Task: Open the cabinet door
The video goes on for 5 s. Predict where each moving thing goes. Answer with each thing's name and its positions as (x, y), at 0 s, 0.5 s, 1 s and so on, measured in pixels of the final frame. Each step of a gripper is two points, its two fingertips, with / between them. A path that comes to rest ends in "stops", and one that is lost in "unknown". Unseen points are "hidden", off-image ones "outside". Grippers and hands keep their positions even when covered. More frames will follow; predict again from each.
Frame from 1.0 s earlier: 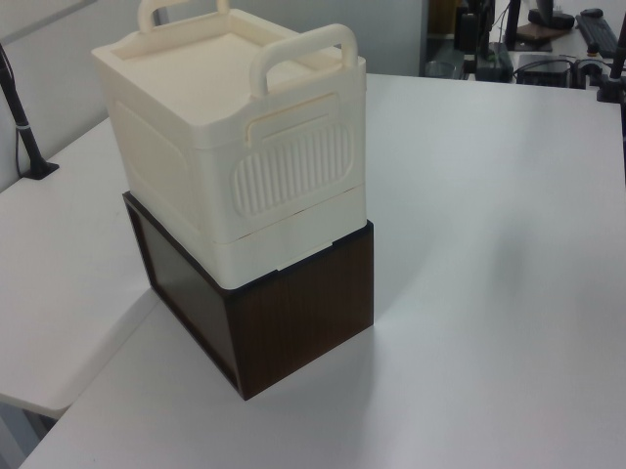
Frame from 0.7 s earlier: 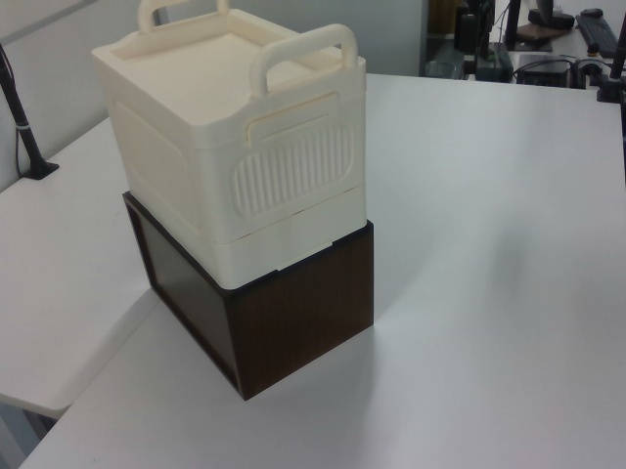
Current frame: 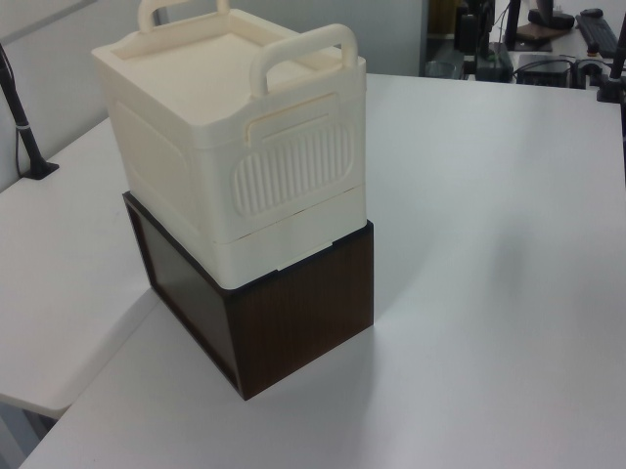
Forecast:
gripper: (482, 55)/(470, 73) (468, 66)/(460, 86) (415, 76)/(417, 99) (375, 97)/(385, 120) (347, 117)/(362, 139) (348, 127)/(358, 139) (353, 131)/(357, 136) (372, 123)/(376, 128) (428, 61)/(447, 78) (413, 42)/(427, 55) (369, 57)/(376, 69)

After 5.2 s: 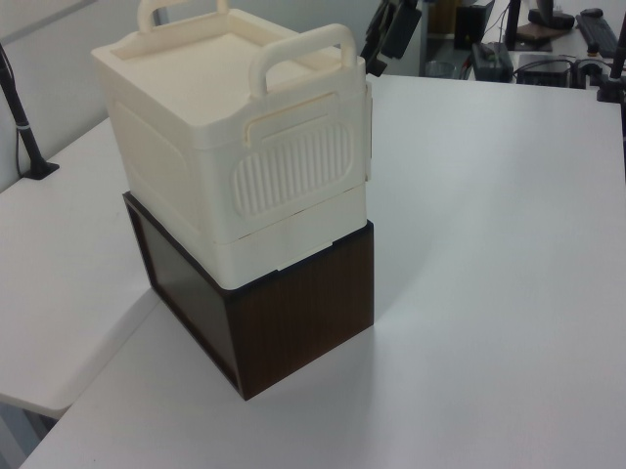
cream plastic cabinet door: (308, 110) (308, 110) (308, 111) (307, 111) (308, 110) (312, 108) (319, 102) (327, 85) (312, 73) (303, 69) (297, 68)
gripper: (360, 71)/(366, 84) (355, 74)/(366, 89) (361, 82)/(387, 103) (369, 68)/(400, 89) (362, 80)/(396, 102) (355, 90)/(389, 113) (360, 80)/(390, 101) (380, 51)/(399, 71) (399, 27)/(409, 48) (405, 44)/(413, 65) (421, 64)/(426, 86)

